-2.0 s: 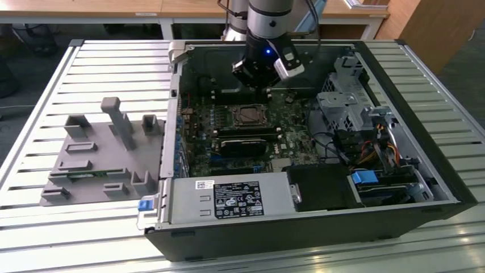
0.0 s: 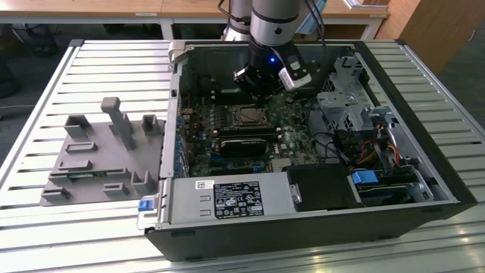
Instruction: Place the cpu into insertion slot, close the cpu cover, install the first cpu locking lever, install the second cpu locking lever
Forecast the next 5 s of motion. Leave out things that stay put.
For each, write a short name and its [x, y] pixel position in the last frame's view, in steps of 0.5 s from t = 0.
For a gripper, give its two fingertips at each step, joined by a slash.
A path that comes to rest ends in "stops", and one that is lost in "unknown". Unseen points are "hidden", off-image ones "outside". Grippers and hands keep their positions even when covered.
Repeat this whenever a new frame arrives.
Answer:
gripper: [260, 108]/[260, 108] [259, 110]/[259, 110] [258, 108]/[258, 108] [258, 112]/[258, 112] [258, 114]/[258, 114] [258, 116]/[258, 116] [257, 118]/[256, 118] [253, 119]/[253, 119] [251, 121]/[251, 121] [249, 121]/[249, 121] [247, 123]/[247, 123]

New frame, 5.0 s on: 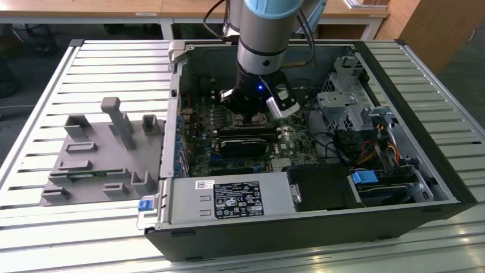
gripper: [247, 123]/[247, 123] [244, 124]/[244, 124] [242, 125]/[242, 125] [241, 127]/[241, 127] [240, 126]/[240, 126] [238, 127]/[238, 127] [237, 128]/[237, 128] stops

